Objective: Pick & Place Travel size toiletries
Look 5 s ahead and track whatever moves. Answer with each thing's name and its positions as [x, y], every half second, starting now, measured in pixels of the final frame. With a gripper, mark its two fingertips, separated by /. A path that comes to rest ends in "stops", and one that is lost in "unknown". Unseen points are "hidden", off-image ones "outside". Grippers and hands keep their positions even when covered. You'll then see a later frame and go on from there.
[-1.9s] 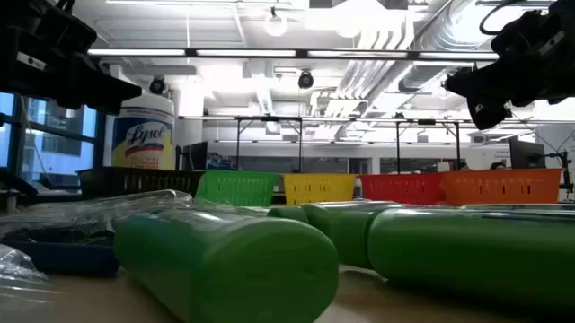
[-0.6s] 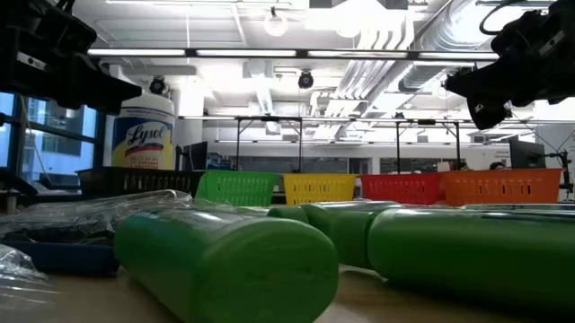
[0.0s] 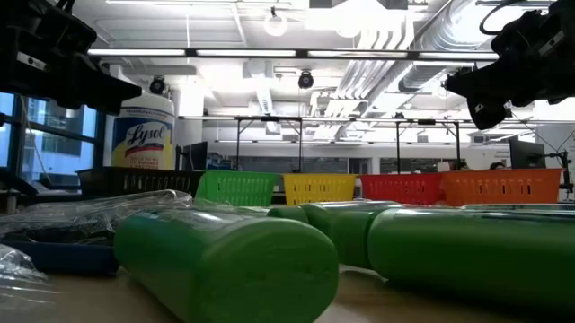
robot's left gripper: [138, 93]/[138, 93] [140, 86]/[140, 86] [148, 77]/[148, 77] [145, 84]/[145, 84] [147, 85]/[147, 85] [146, 89]/[146, 89] stops
robot's right gripper: [448, 87]/[448, 87] [447, 84]/[447, 84] [442, 85]/[442, 85] [430, 72]/[430, 72] [374, 90]/[373, 90] [337, 96]/[326, 101] [357, 134]/[313, 142] [364, 208]/[317, 201] [372, 236]/[315, 226] [355, 222]/[331, 219] outside

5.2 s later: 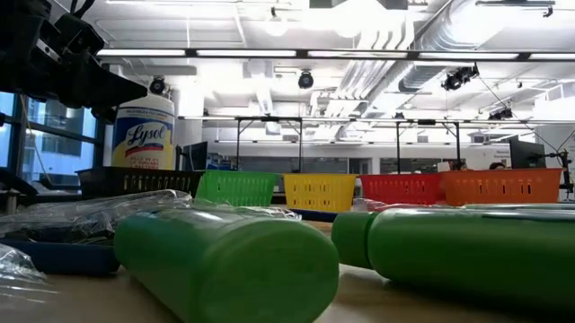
green travel-size bottle: hidden hidden [470, 20] [468, 25] [462, 27] [420, 30] [360, 65] [336, 123] [322, 163] [322, 177] [323, 188]
robot's right gripper: outside outside outside/[454, 0] [468, 22]/[456, 32] [468, 26]/[456, 36] [418, 20]/[413, 30] [331, 69]/[336, 76] [311, 135]/[318, 141] [303, 161]/[311, 167] [305, 173]/[314, 175] [306, 194]/[316, 195]

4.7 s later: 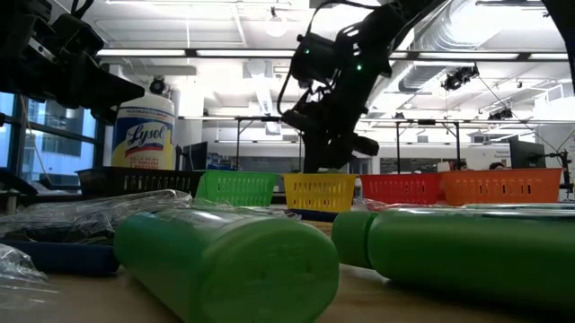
green travel-size bottle: [323, 182] [323, 191] [322, 198] stops
robot's left gripper: [141, 95]/[141, 95] [141, 95]/[141, 95] [141, 95]/[141, 95] [141, 95]/[141, 95] [139, 95]/[139, 95] [139, 95]/[139, 95] [139, 97]/[139, 97] [139, 98]/[139, 98] [140, 95]/[140, 95] [159, 60]/[159, 60] [226, 78]/[226, 78]
robot's right gripper: [305, 180]/[315, 182] [307, 198]/[316, 199] [300, 193]/[314, 195] [298, 138]/[312, 144] outside outside [462, 10]/[462, 10] [469, 41]/[469, 41] stops

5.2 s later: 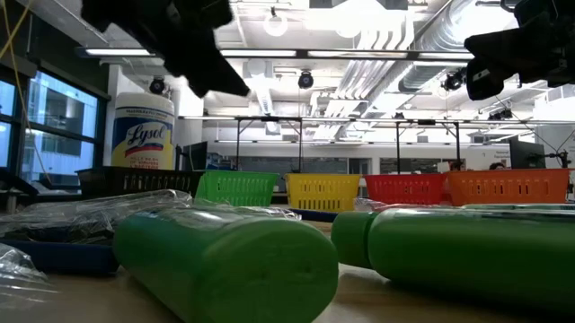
dark blue razor: [314, 216] [314, 216] [314, 216] [314, 216] [314, 216] [314, 216] [316, 120] [254, 85] [192, 49] [130, 13] [135, 39]
robot's left gripper: [247, 93]/[247, 92] [309, 136]/[308, 135] [311, 193]/[313, 201] [318, 194]/[318, 200] [319, 220]/[319, 229] [317, 223]/[317, 224] [319, 127]/[319, 127] [249, 12]/[249, 10] [163, 8]/[161, 6] [135, 21]/[133, 20] [136, 47]/[135, 46]
robot's right gripper: [467, 43]/[467, 43] [465, 45]/[465, 46] [465, 51]/[465, 51] [465, 51]/[465, 52] [465, 52]/[464, 52] [465, 52]/[465, 52] [465, 52]/[465, 52] [465, 55]/[465, 55] [465, 56]/[465, 56] [465, 59]/[465, 59] [465, 61]/[465, 61]

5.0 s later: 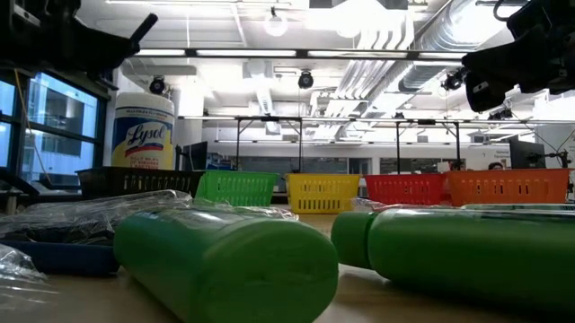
dark blue razor: [135, 39] [135, 39] [135, 39] [127, 18] [156, 18] [210, 34] [234, 101] [230, 153] [230, 179] [232, 188] [234, 195]
robot's left gripper: [136, 47]/[135, 46] [136, 48]/[135, 47] [137, 48]/[135, 47] [137, 46]/[135, 44] outside [215, 25]/[215, 26] [232, 105]/[231, 106] [228, 151]/[227, 151] [228, 176]/[226, 176] [233, 180]/[231, 181] [230, 191]/[229, 192]

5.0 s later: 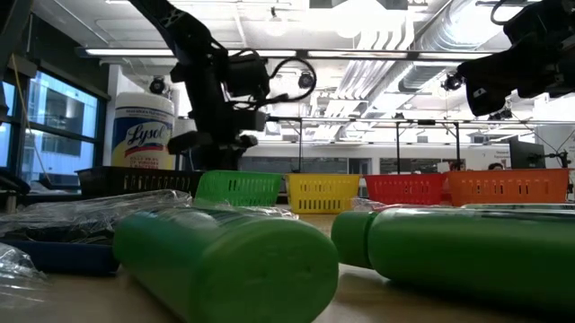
robot's left gripper: [230, 191]/[229, 192] [232, 190]/[223, 193] [217, 117]/[210, 117] [190, 20]/[190, 20] [157, 37]/[157, 37] [143, 80]/[143, 80] [144, 87]/[144, 87] stops
robot's right gripper: [460, 70]/[460, 70] [460, 70]/[460, 70] [461, 69]/[461, 69] [461, 69]/[461, 69] [461, 69]/[461, 69] [461, 69]/[461, 69] [461, 70]/[461, 70] [461, 70]/[461, 70] [467, 69]/[467, 69] [440, 17]/[440, 17] [430, 83]/[430, 83]

